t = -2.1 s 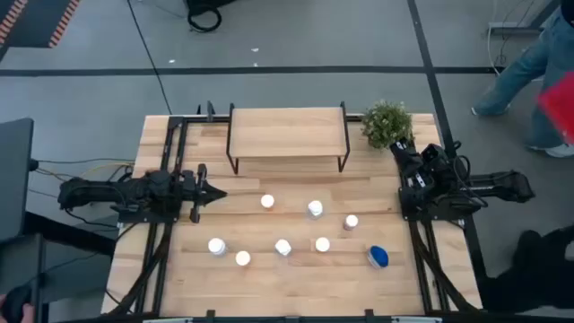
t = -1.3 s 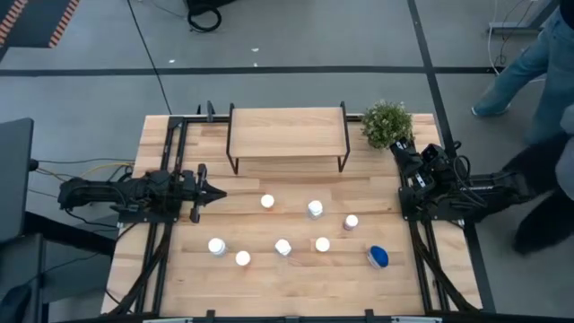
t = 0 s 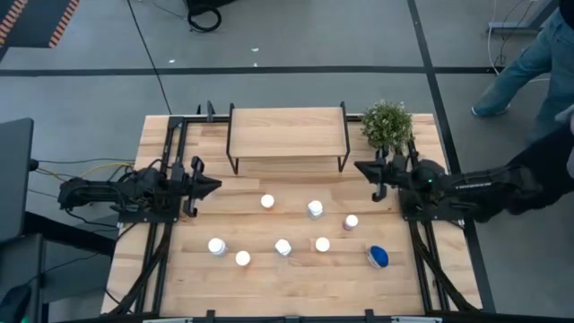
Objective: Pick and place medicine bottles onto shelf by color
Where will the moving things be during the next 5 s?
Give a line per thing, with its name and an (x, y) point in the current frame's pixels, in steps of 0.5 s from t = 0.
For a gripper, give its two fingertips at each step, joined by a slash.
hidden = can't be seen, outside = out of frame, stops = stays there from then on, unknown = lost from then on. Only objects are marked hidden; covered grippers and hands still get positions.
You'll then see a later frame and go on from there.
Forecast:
robot's left gripper: (223, 182)/(222, 184) (222, 167)/(223, 179) (255, 177)/(258, 190) (274, 191)/(274, 205) (269, 189)/(270, 209) (268, 196)/(268, 215) (269, 195)/(269, 214) (269, 199)/(270, 209) (266, 194)/(267, 205) (261, 164)/(263, 177) (245, 116)/(251, 127)
robot's right gripper: (354, 162)/(354, 162) (364, 152)/(364, 152) (362, 142)/(362, 142) (356, 145)/(356, 145) stops

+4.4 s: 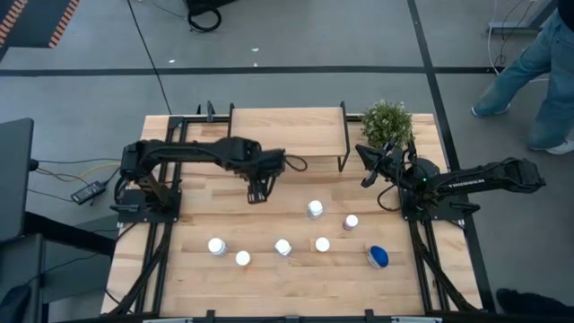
robot's left gripper: (261, 171)/(263, 185) (253, 124)/(258, 136) (232, 101)/(239, 110) (241, 96)/(248, 104) (245, 102)/(252, 110) (244, 101)/(252, 110) (243, 100)/(252, 111) (239, 92)/(247, 103) (246, 97)/(249, 101) stops

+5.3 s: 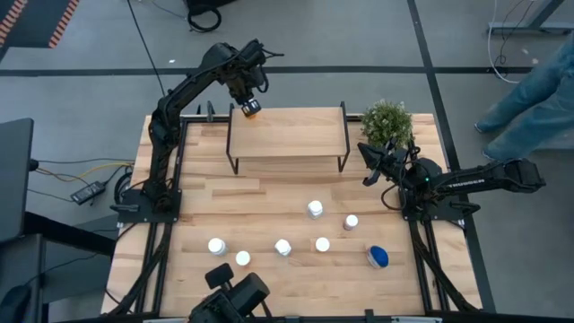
robot's left gripper: (246, 101)/(246, 101) (248, 106)/(248, 106) (244, 102)/(245, 103) (253, 110)/(254, 111) (271, 153)/(274, 162) (227, 193)/(232, 208) (213, 222)/(222, 241) (211, 234)/(223, 255) (212, 237)/(221, 255) (213, 240)/(220, 255) (217, 233)/(222, 244)
robot's right gripper: (358, 143)/(358, 143) (358, 143)/(358, 143) (358, 143)/(358, 143) (358, 143)/(358, 143) (359, 142)/(359, 142) (357, 145)/(357, 145) (355, 147)/(355, 147) (353, 150)/(353, 150) (353, 150)/(353, 150) (352, 153)/(352, 153) (350, 156)/(350, 156)

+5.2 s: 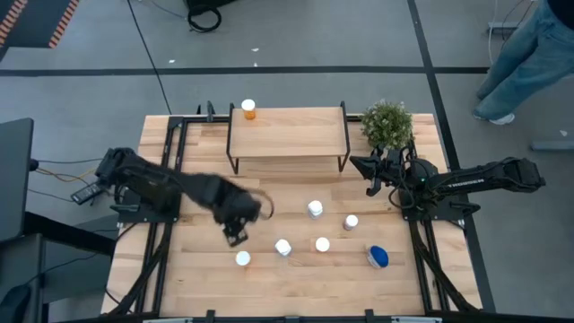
white medicine bottle: hidden (261, 153) (260, 141) (256, 133) (249, 134) (245, 135) stops
robot's left gripper: (231, 219)/(236, 230) (242, 158)/(247, 169) (257, 133)/(261, 144) (250, 126)/(254, 137) (242, 130)/(247, 141) (243, 129)/(247, 141) (240, 125)/(245, 137) (241, 124)/(246, 137) (247, 113)/(254, 127) (247, 138)/(251, 150) (248, 178)/(251, 186)
robot's right gripper: (350, 157)/(350, 157) (349, 160)/(349, 160) (347, 163)/(347, 163) (347, 166)/(347, 166) (347, 166)/(347, 166) (347, 166)/(347, 166) (347, 166)/(347, 166) (347, 166)/(347, 166) (347, 167)/(347, 167) (347, 166)/(347, 166) (323, 172)/(323, 166)

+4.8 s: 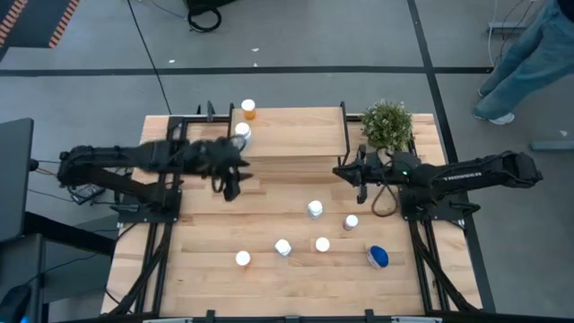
robot's left gripper: (250, 165)/(253, 175) (252, 185)/(254, 191) (248, 181)/(250, 186) (248, 169)/(250, 174) (250, 168)/(251, 173) (251, 177)/(252, 181) (251, 185)/(252, 189) (251, 191)/(252, 195) stops
robot's right gripper: (332, 171)/(332, 169) (318, 189)/(318, 179) (313, 203)/(316, 194) (313, 202)/(316, 192) (310, 201)/(312, 190) (310, 207)/(314, 197) (311, 213)/(315, 200) stops

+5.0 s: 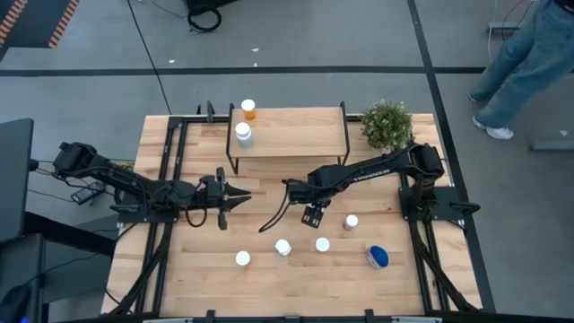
white medicine bottle: (315, 210) hidden hidden hidden hidden (332, 109) (337, 106) (336, 107) (334, 107) (333, 111) (335, 112)
robot's right gripper: (313, 213)/(319, 200) (312, 211)/(316, 203) (309, 206)/(313, 197) (311, 166)/(316, 157) (320, 146)/(325, 138) (327, 113)/(334, 106) (332, 104)/(340, 98) (331, 104)/(339, 99) (329, 106)/(337, 101) stops

